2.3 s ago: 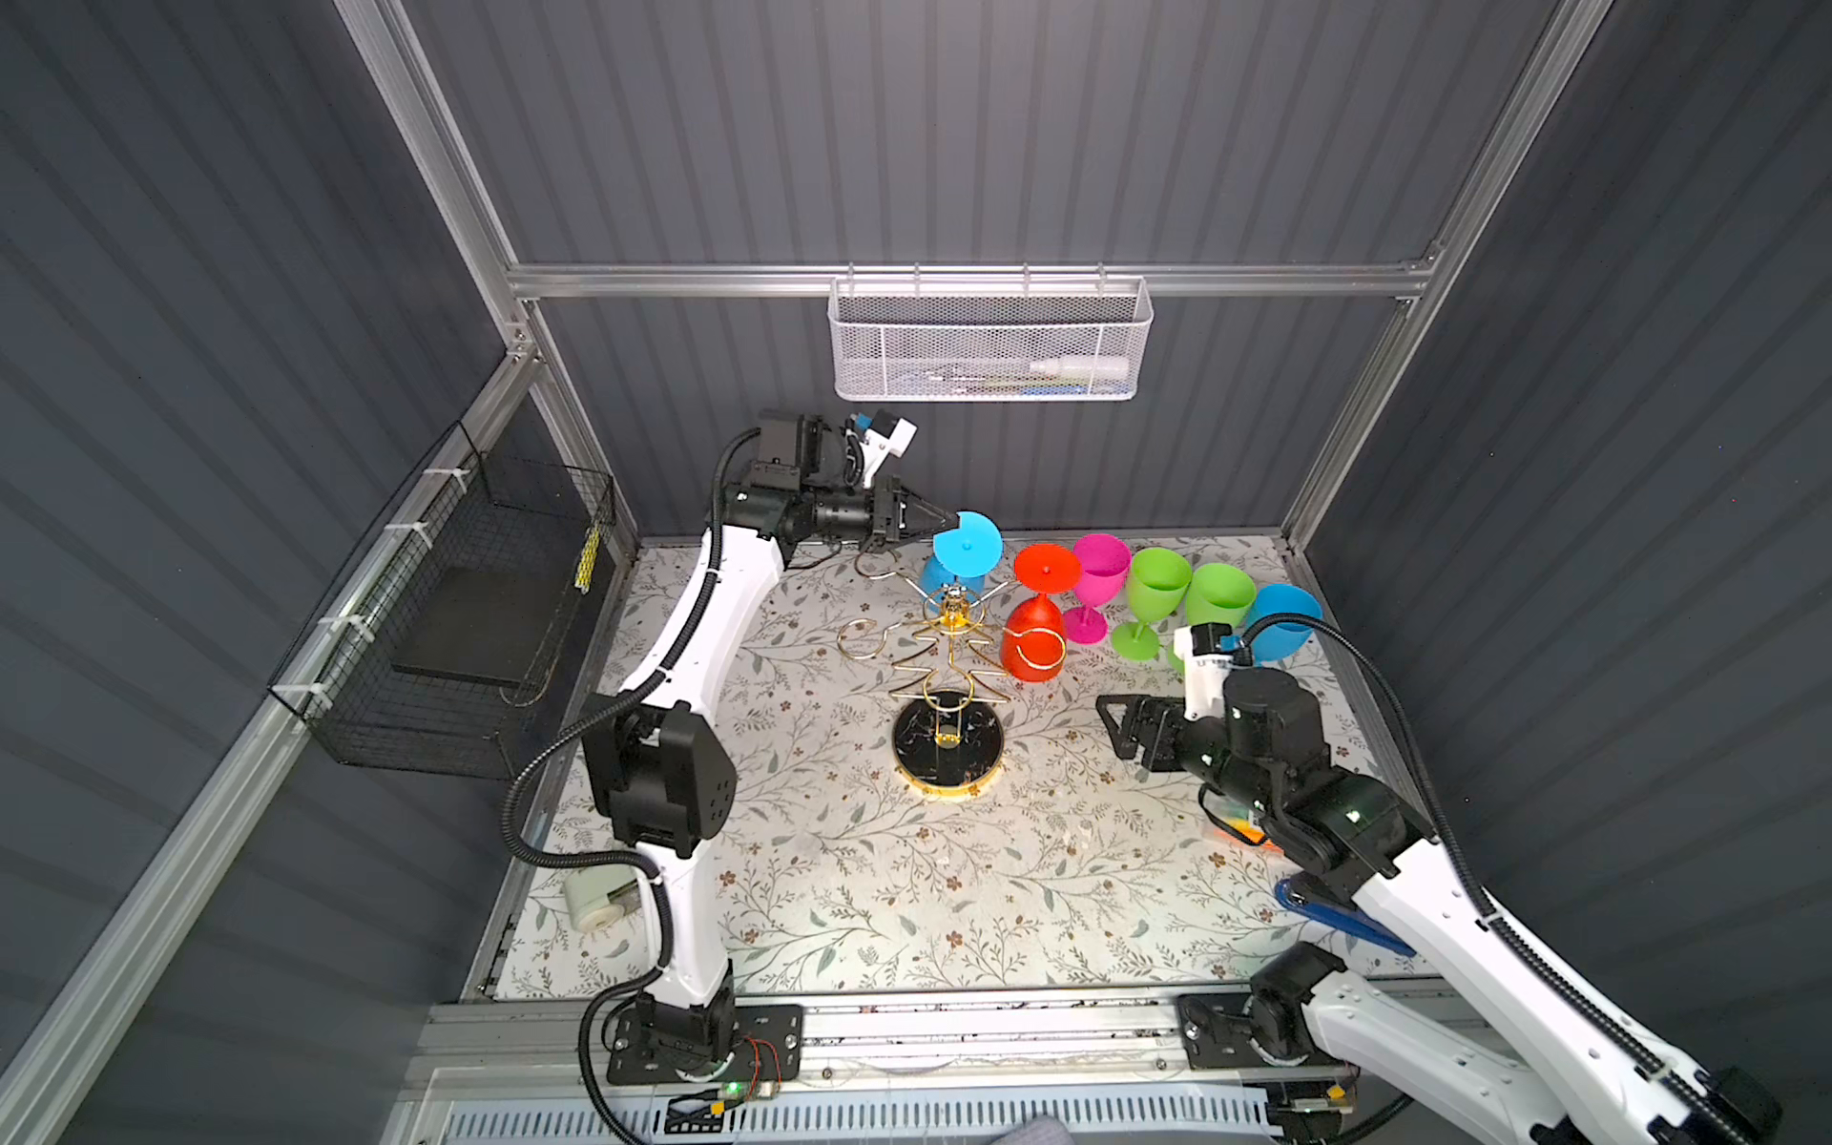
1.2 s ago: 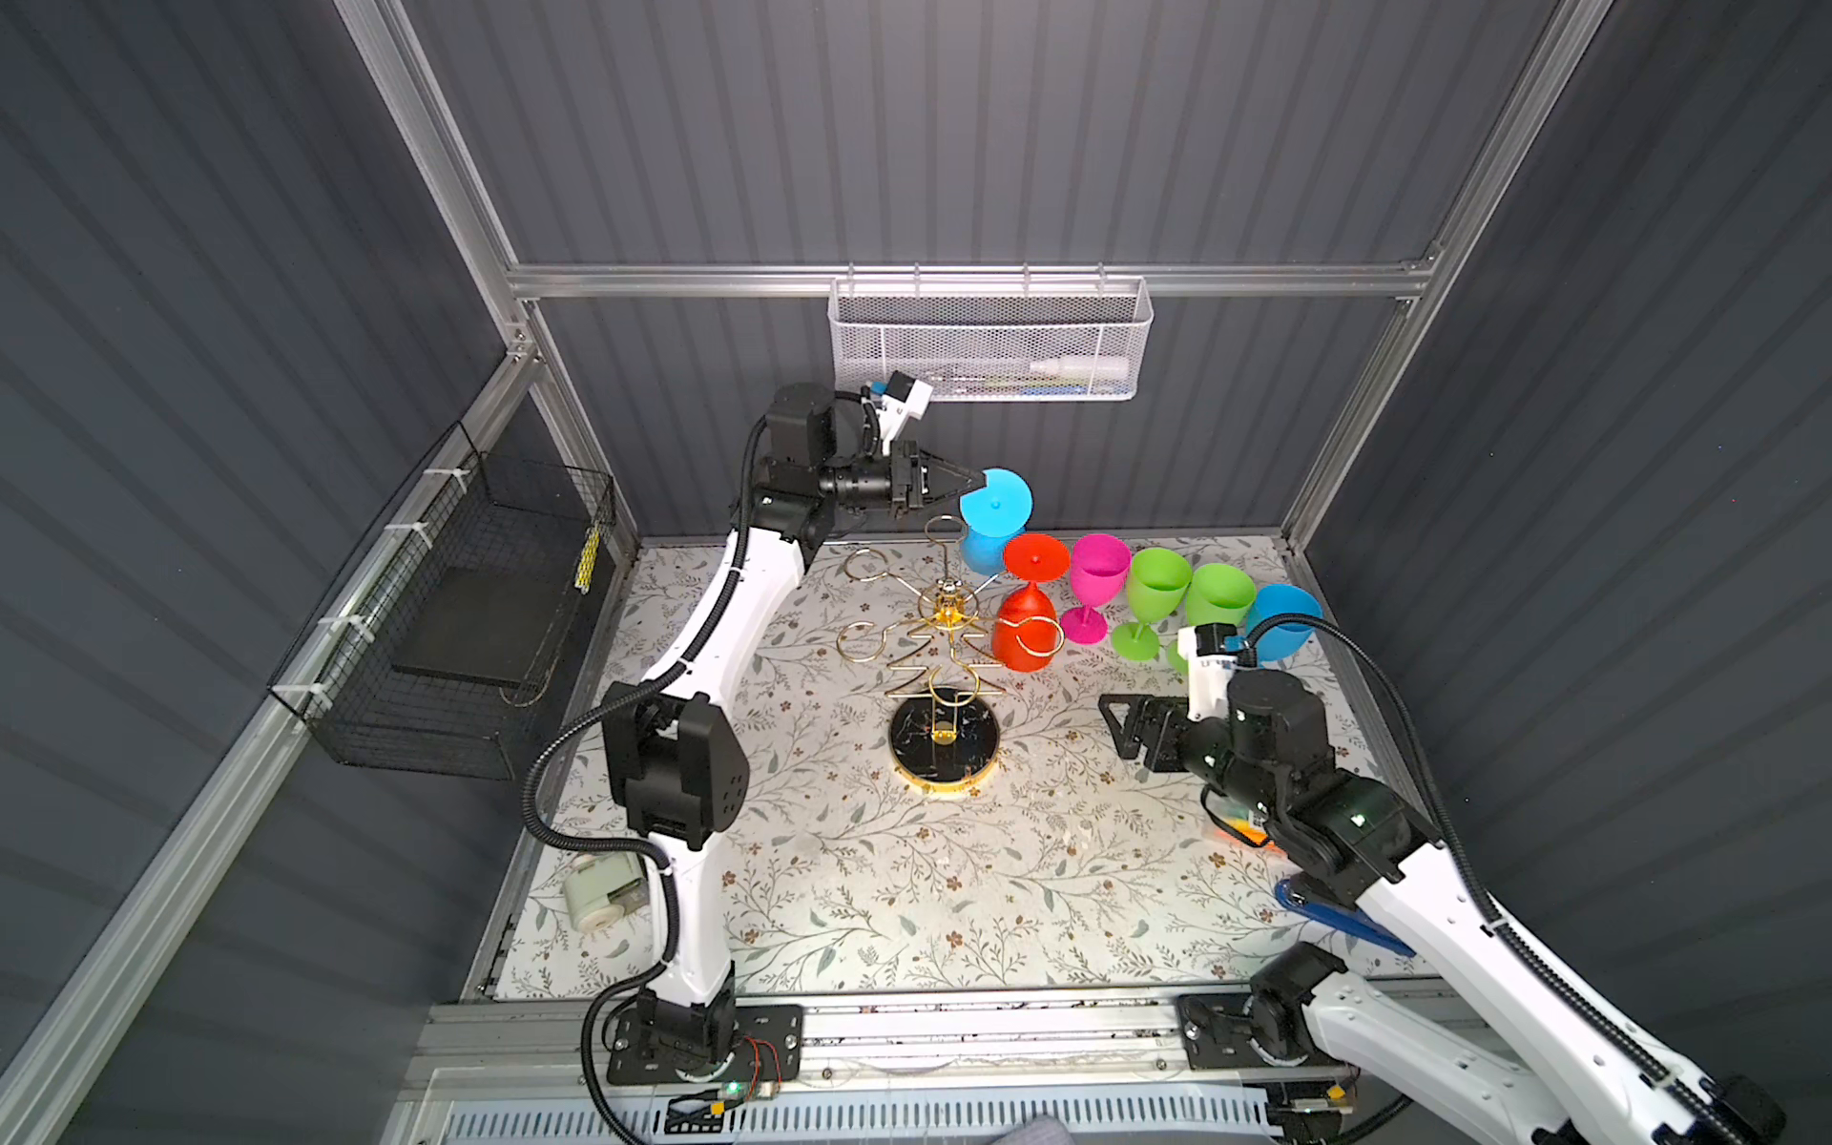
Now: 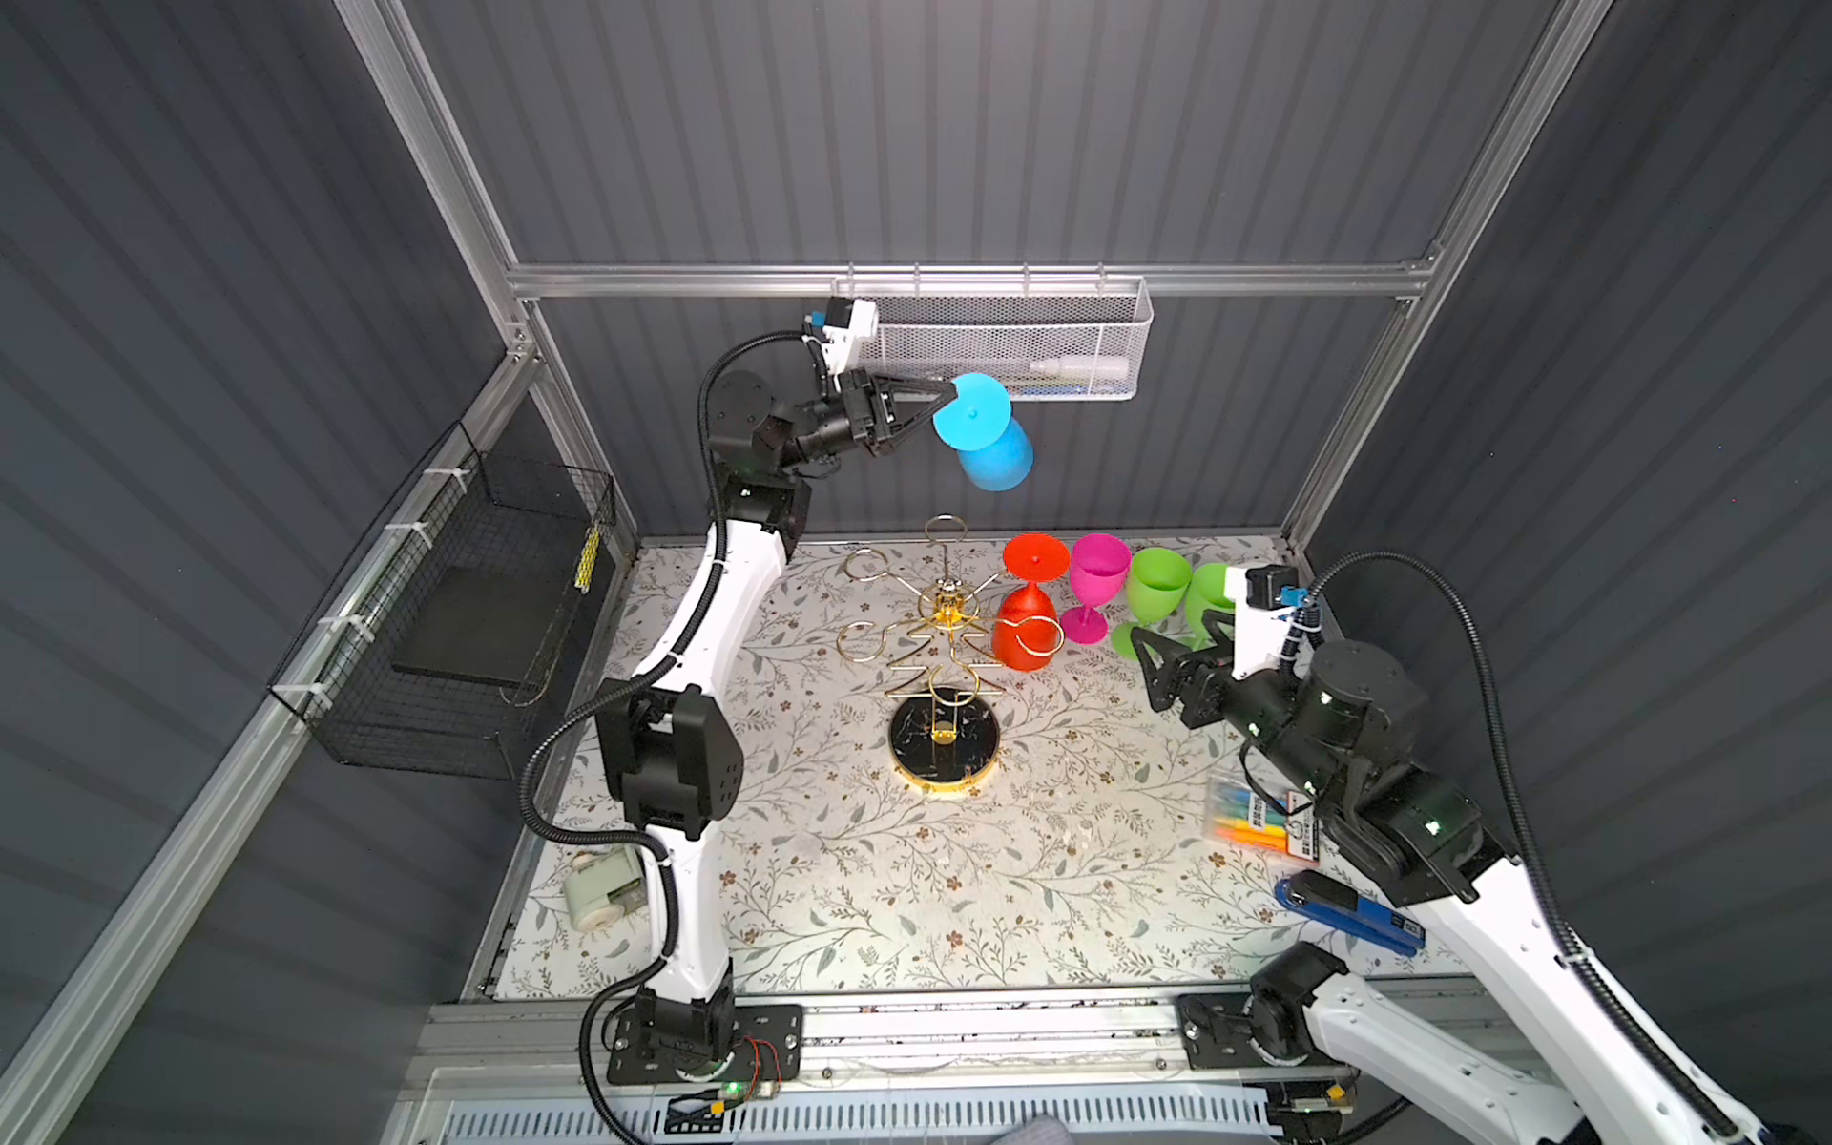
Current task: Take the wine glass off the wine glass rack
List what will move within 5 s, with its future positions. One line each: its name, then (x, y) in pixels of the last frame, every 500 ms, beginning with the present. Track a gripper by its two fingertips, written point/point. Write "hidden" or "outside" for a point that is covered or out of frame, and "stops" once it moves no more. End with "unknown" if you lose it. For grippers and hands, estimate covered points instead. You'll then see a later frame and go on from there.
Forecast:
blue wine glass: (985, 432) (987, 433) (986, 453) (992, 467) (984, 465) (979, 473) (1032, 497) (1096, 559) (1096, 601) (1071, 614) (1047, 627)
robot's left gripper: (953, 391)/(952, 390) (937, 392)/(936, 391) (931, 410)/(931, 409) (936, 420)/(935, 419) (933, 422)/(932, 421) (932, 423)/(932, 422) (937, 422)/(919, 411) (899, 433)/(921, 455) (921, 492)/(946, 539) (977, 520)/(995, 570) (989, 529)/(1001, 564)
robot's right gripper: (1135, 630)/(1201, 612) (1088, 558)/(1164, 503) (1031, 534)/(1096, 462) (992, 521)/(1051, 447) (966, 515)/(1020, 445) (969, 507)/(1016, 450) (1000, 541)/(1049, 488) (1093, 603)/(1148, 566) (1064, 641)/(1113, 612) (1038, 644)/(1084, 614) (1016, 652)/(1060, 623)

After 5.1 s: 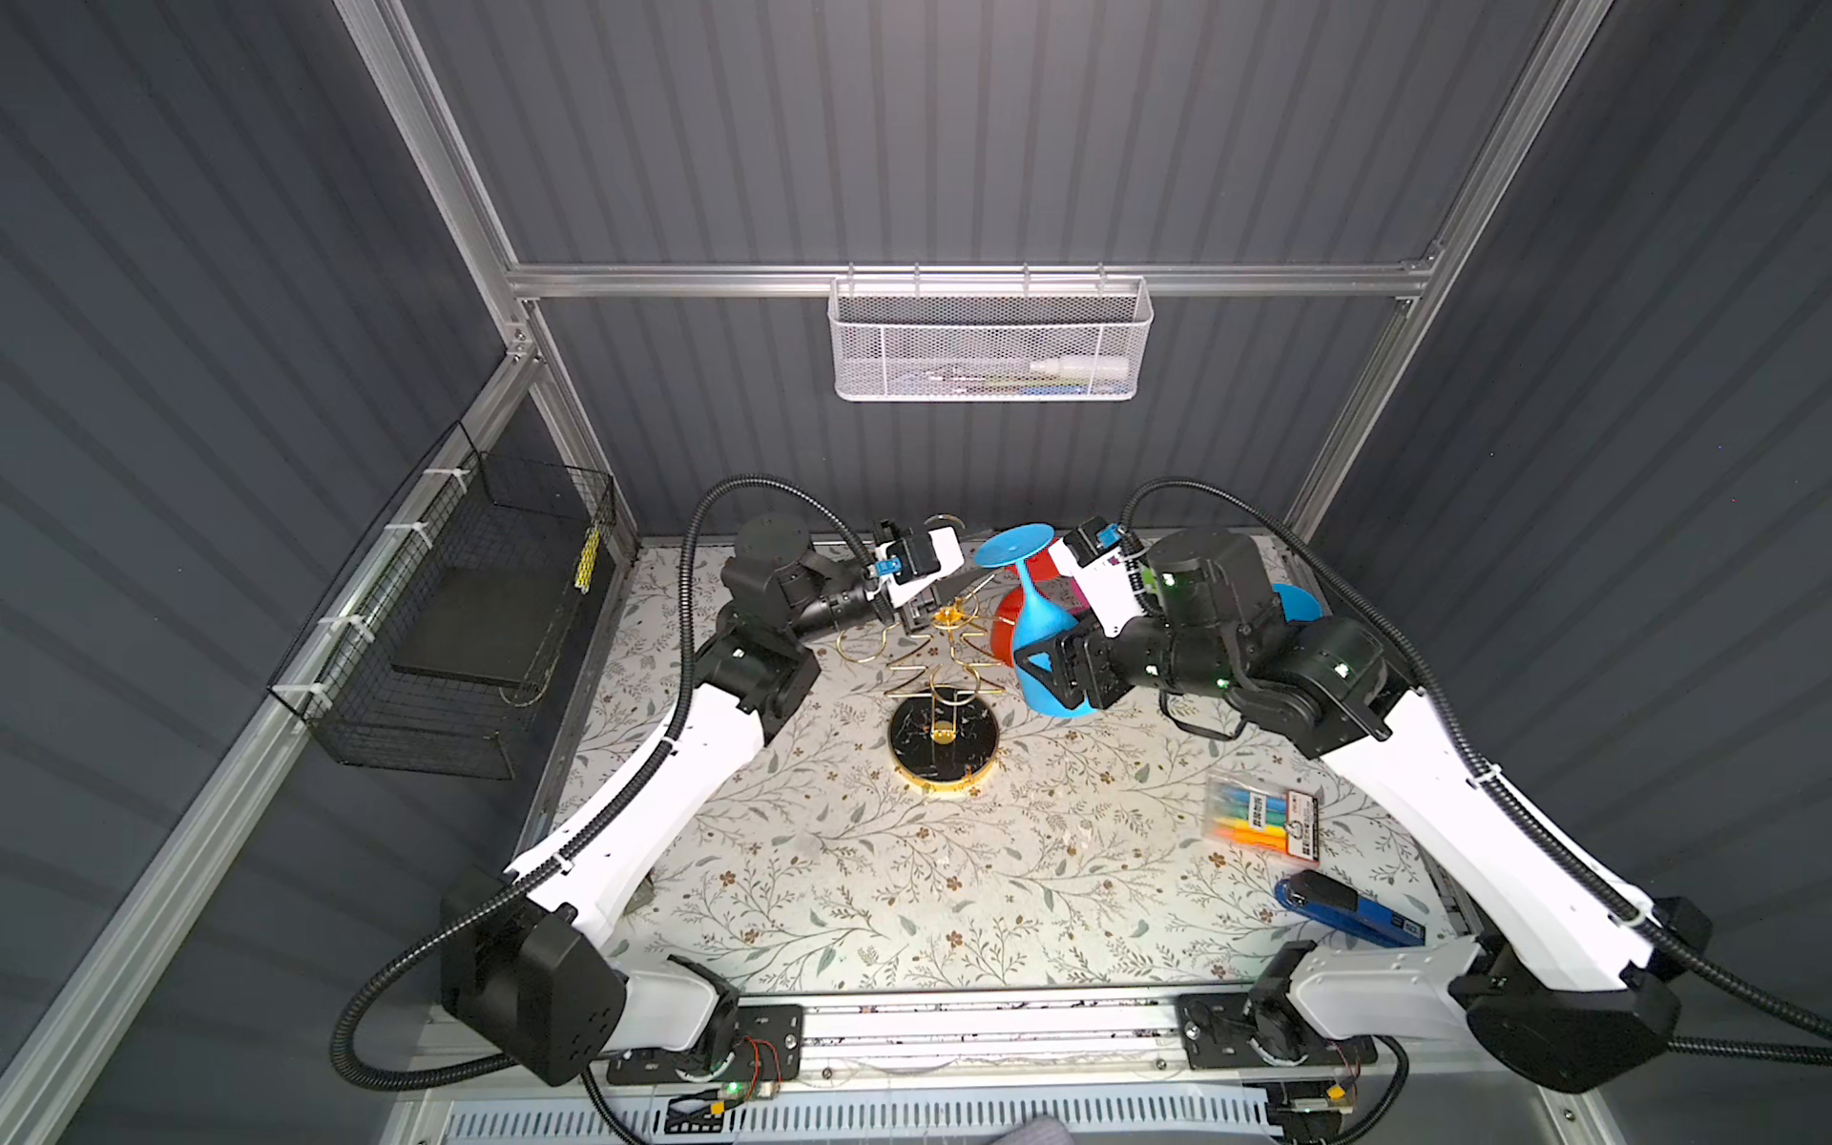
blue wine glass: (1042, 630) (1043, 621) (1049, 607) (1056, 594) (1056, 584) (1111, 584) (1202, 590) (1217, 690) (1139, 670) (1111, 673) (1109, 673)
robot's left gripper: (991, 531)/(1001, 561) (996, 543)/(998, 549) (984, 536)/(985, 539) (971, 542)/(973, 544) (971, 541)/(973, 542) (967, 532)/(974, 539) (880, 495)/(949, 532) (718, 524)/(793, 521) (711, 552)/(789, 551) stops
robot's right gripper: (1014, 652)/(1058, 622) (1017, 644)/(1061, 615) (1048, 643)/(1102, 610) (1149, 628)/(1188, 610) (1115, 603)/(1136, 599) (1114, 596)/(1115, 596) (1251, 612)/(1251, 612) (1263, 696)/(1264, 696) (1177, 661)/(1177, 661) (1144, 657)/(1145, 657) (1143, 660)/(1145, 659)

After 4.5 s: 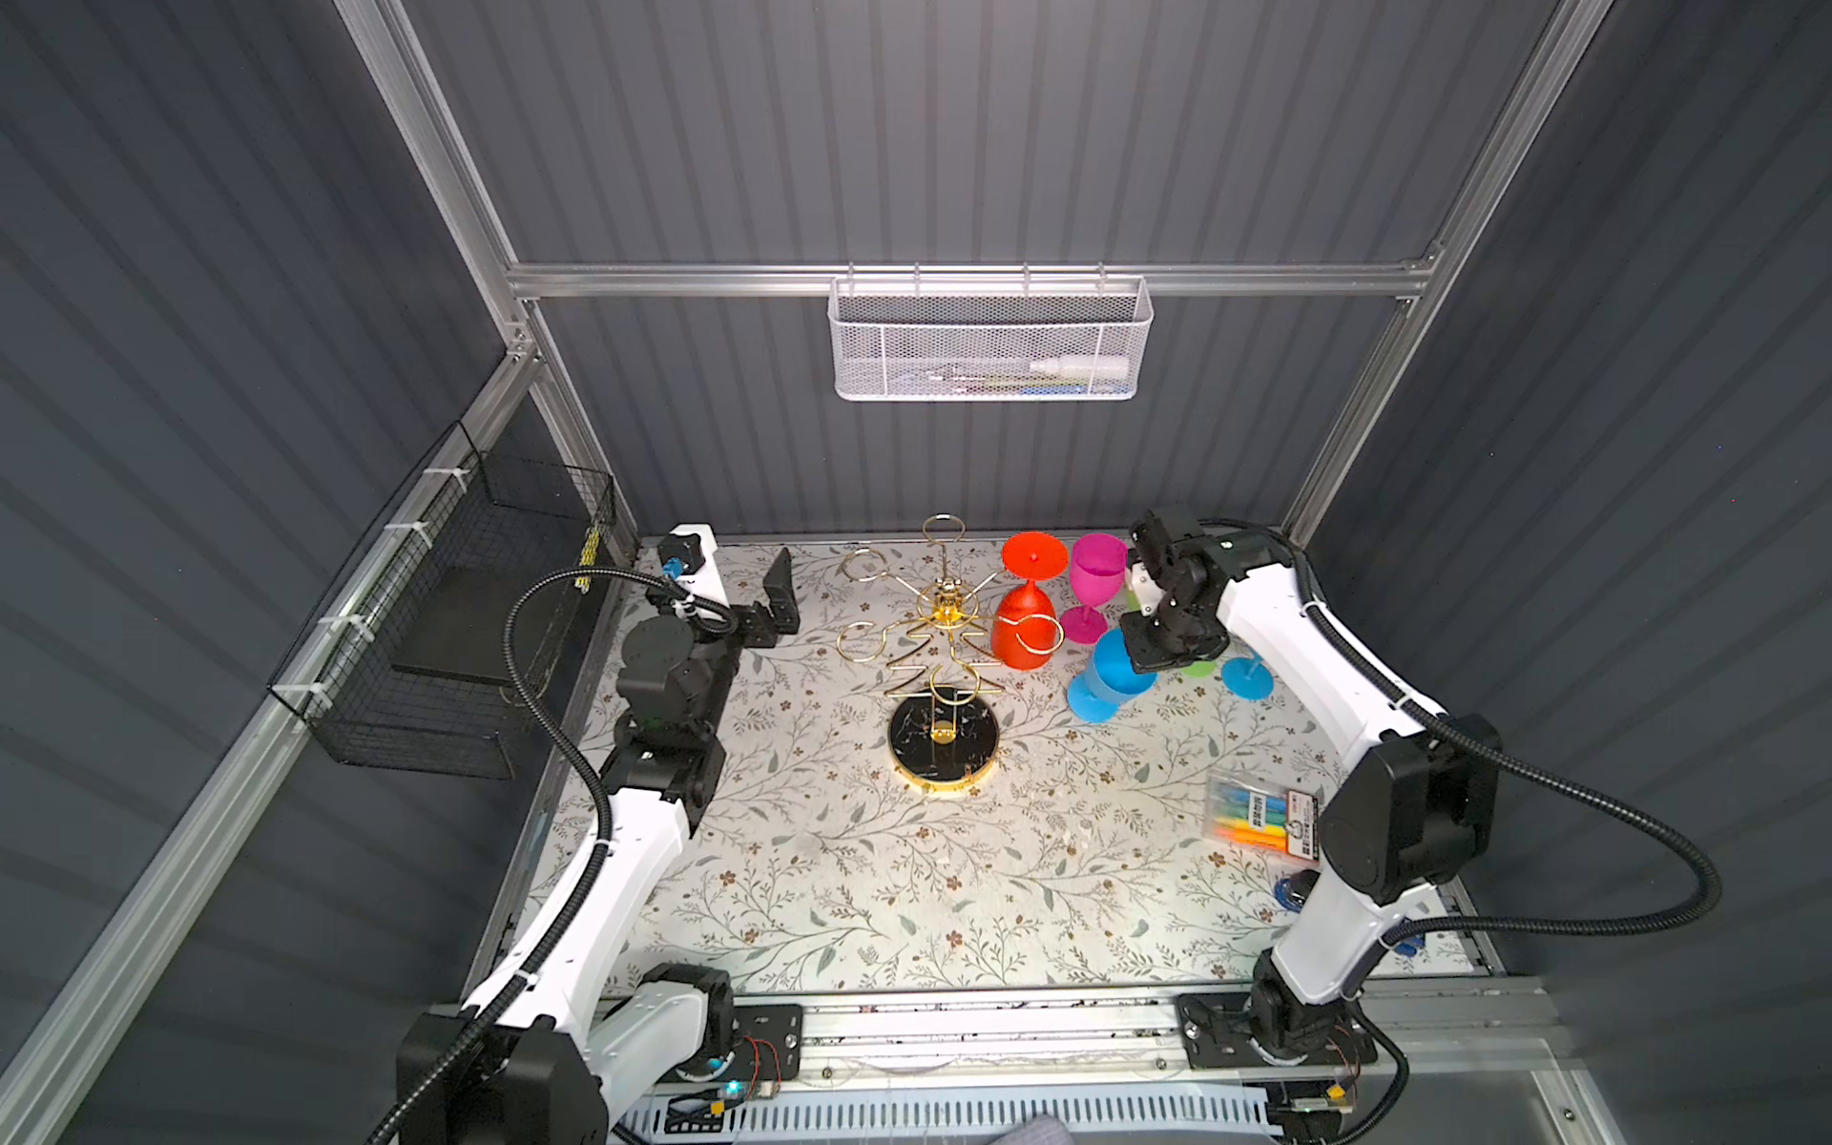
robot's right gripper: (1144, 657)/(1145, 657) (1143, 660)/(1145, 659) (1135, 631)/(1161, 629) (1137, 569)/(1168, 575) (1082, 556)/(1101, 570) (1047, 550)/(1060, 561) (1051, 547)/(1053, 549) (1049, 542)/(1050, 542) (1033, 547)/(1034, 548) (1036, 558)/(1036, 558) (1059, 568)/(1060, 568)

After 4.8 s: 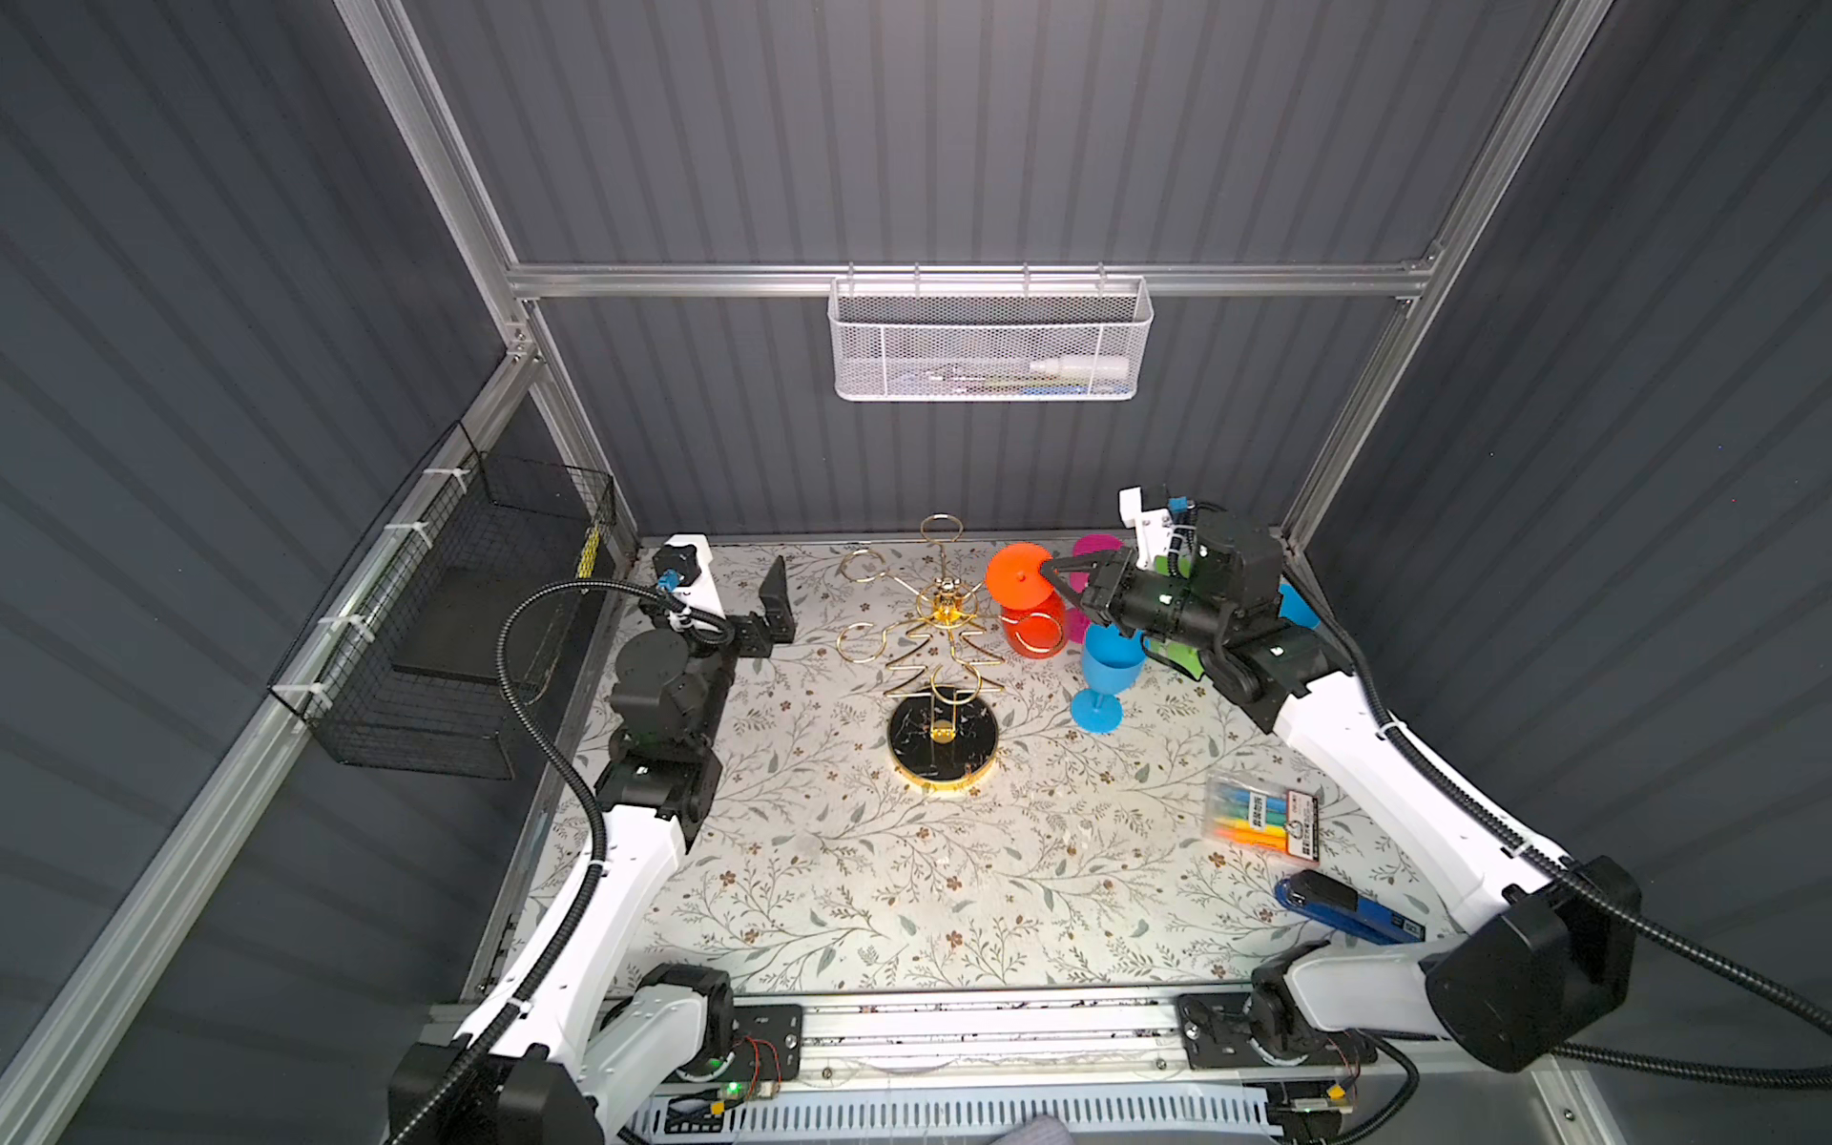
red wine glass: (1028, 598) (1111, 582) (1132, 552) (1109, 530) (1053, 532) stops
robot's left gripper: (697, 560)/(779, 561) (718, 551)/(790, 553) (870, 462)/(886, 477) (1005, 496)/(994, 507) (1029, 517)/(1017, 526) stops
robot's right gripper: (1044, 566)/(1044, 567) (1123, 554)/(1123, 554) (1174, 529)/(1175, 529) (1129, 527)/(1130, 526) (1065, 524)/(1065, 524) (1055, 528)/(1055, 527) (1115, 592)/(1160, 560) (1091, 601)/(1164, 541) (1051, 582)/(1120, 518) (1027, 565)/(1094, 499) (1020, 560)/(1074, 504)

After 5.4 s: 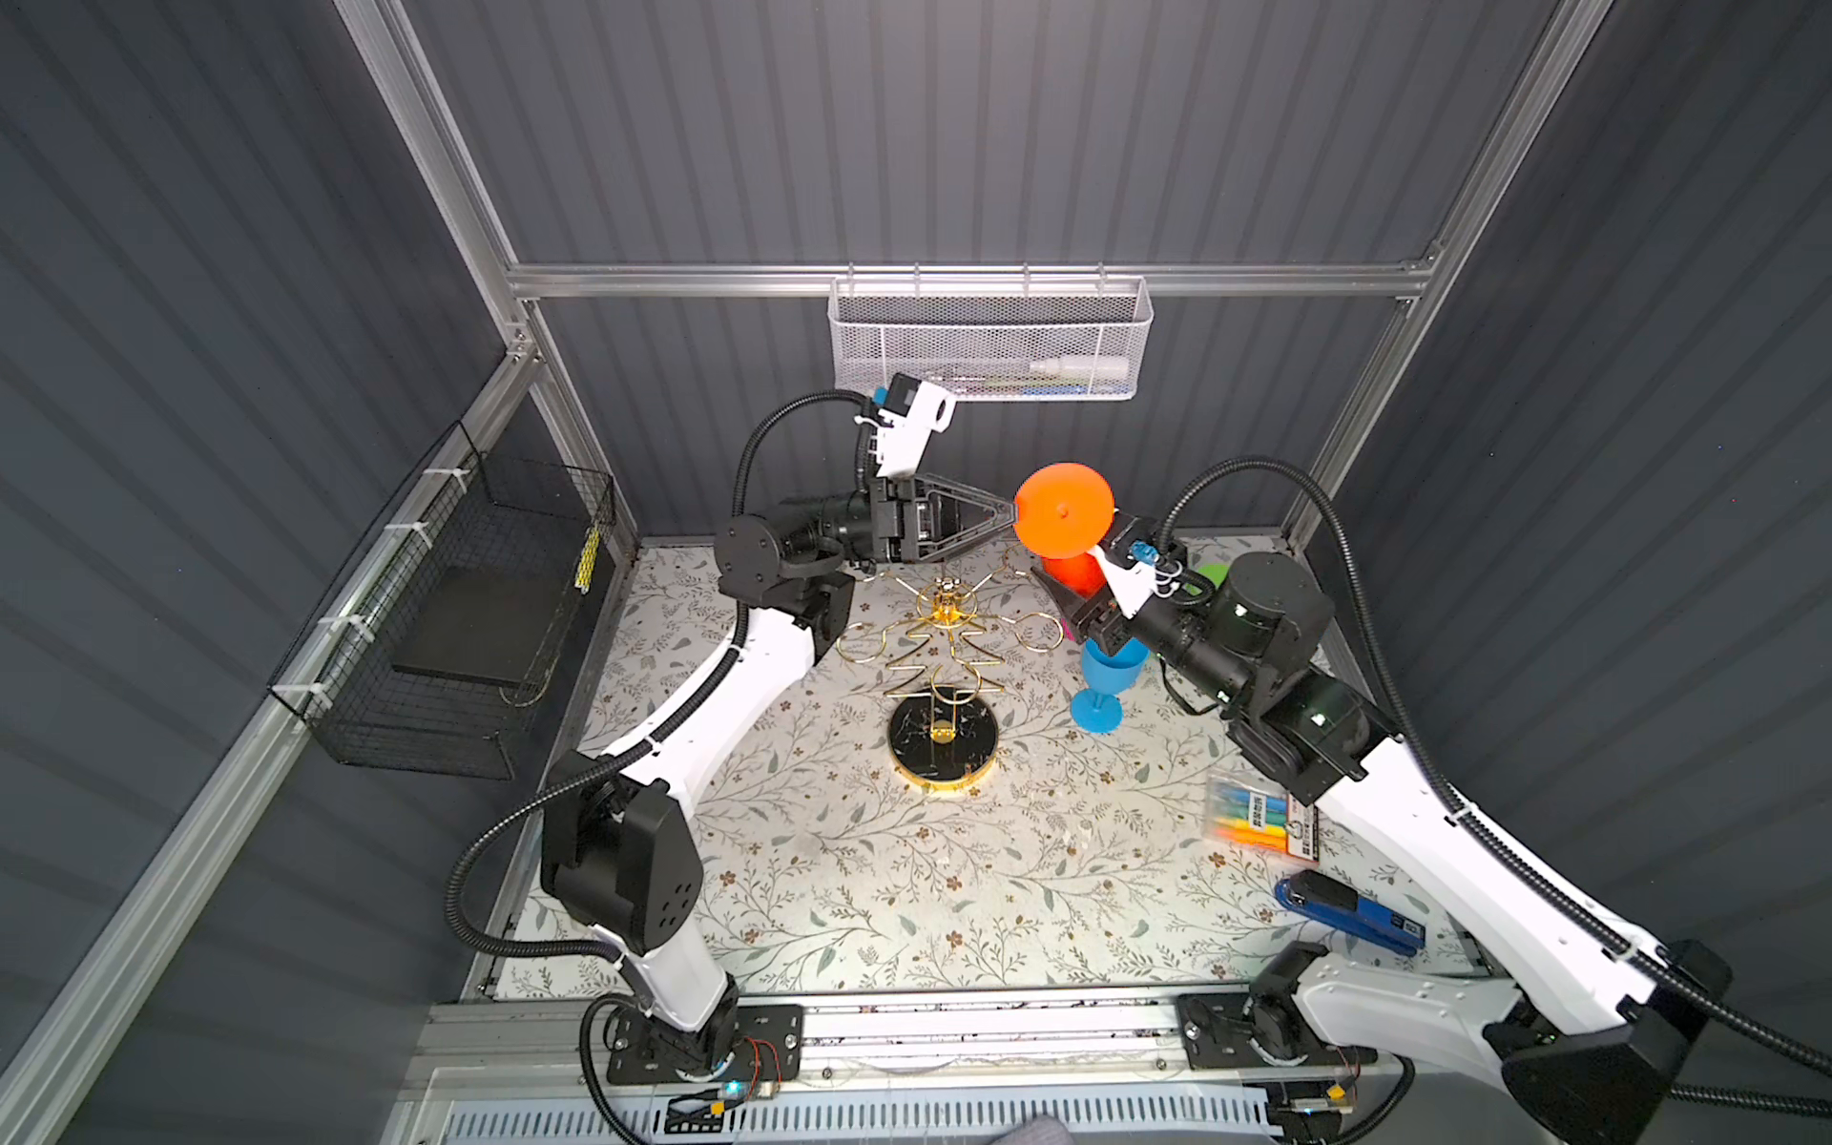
red wine glass: (1071, 532) (1111, 555) (1123, 585) (1089, 619) (1053, 627) (1051, 632) (1053, 625) (1050, 598) (1046, 591) stops
robot's left gripper: (1025, 515)/(1011, 513) (1017, 497)/(1016, 513) (964, 515)/(989, 562) (987, 516)/(1007, 570) (1009, 525)/(1023, 573) (1016, 546)/(1019, 558) (1007, 544)/(1008, 546) (969, 534)/(970, 536) (954, 529)/(955, 530) stops
robot's right gripper: (1037, 566)/(1090, 514) (1067, 600)/(1118, 560) (1077, 644)/(1123, 614) (1049, 655)/(1092, 627) (1014, 668)/(1055, 639) (1008, 673)/(1048, 644) (1020, 665)/(1071, 631) (1102, 642)/(1148, 615) (1127, 635)/(1153, 621) (1089, 600)/(1106, 594) (1089, 593)/(1090, 593)

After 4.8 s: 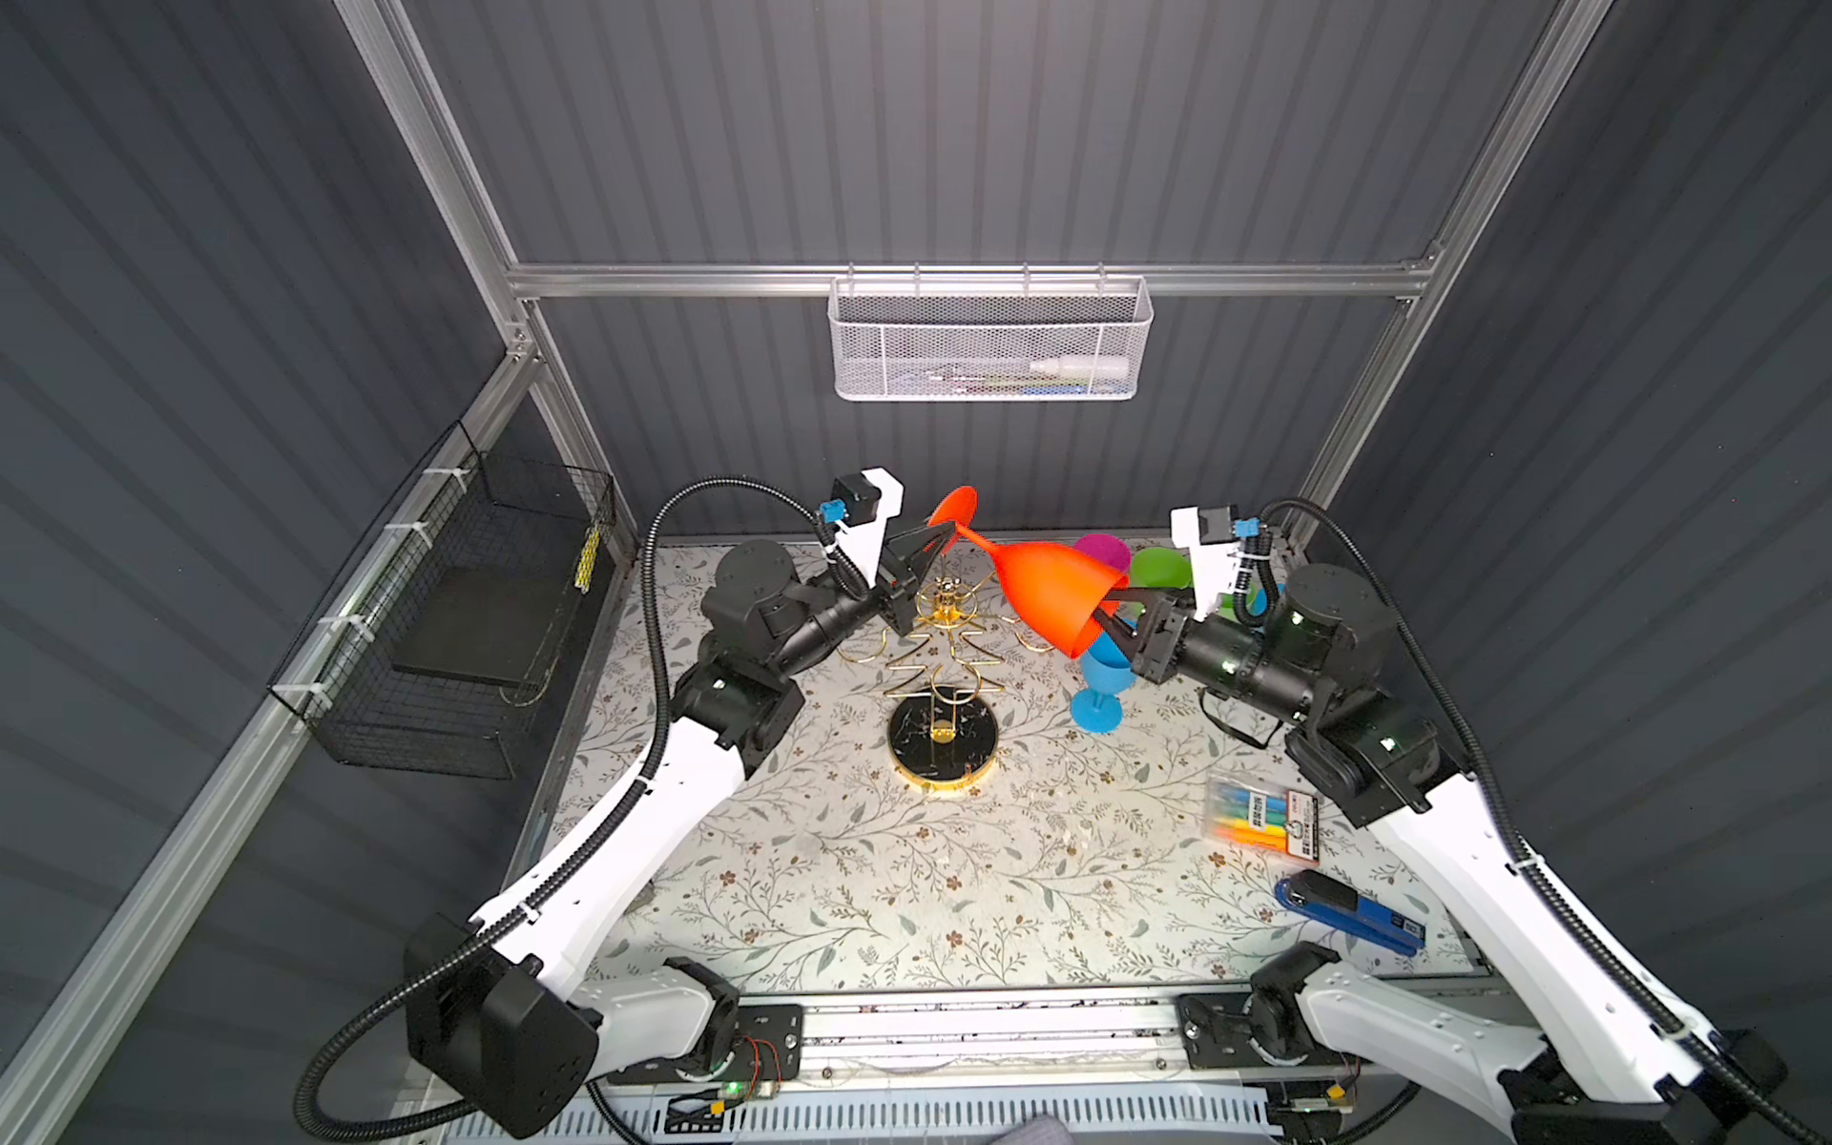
red wine glass: (1039, 578) (1085, 578) (1101, 657) (1096, 728) (1105, 759) (1113, 790) (1099, 783) stops
robot's left gripper: (953, 526)/(954, 527) (899, 495)/(961, 537) (756, 492)/(842, 503) (708, 507)/(795, 506) (682, 516)/(770, 509) (675, 525)/(762, 517) (672, 530)/(758, 522) (671, 540)/(755, 532) (674, 585)/(755, 572) (678, 684)/(754, 669) (696, 718)/(767, 709)
robot's right gripper: (1085, 594)/(1087, 593) (1129, 590)/(1129, 590) (1176, 644)/(1177, 644) (1114, 764)/(1115, 764) (1157, 799)/(1158, 799) (1141, 781)/(1142, 780) (1121, 772)/(1130, 770) (1101, 757)/(1143, 751) (1163, 698)/(1227, 699) (1214, 693)/(1288, 709) (1210, 693)/(1279, 706)

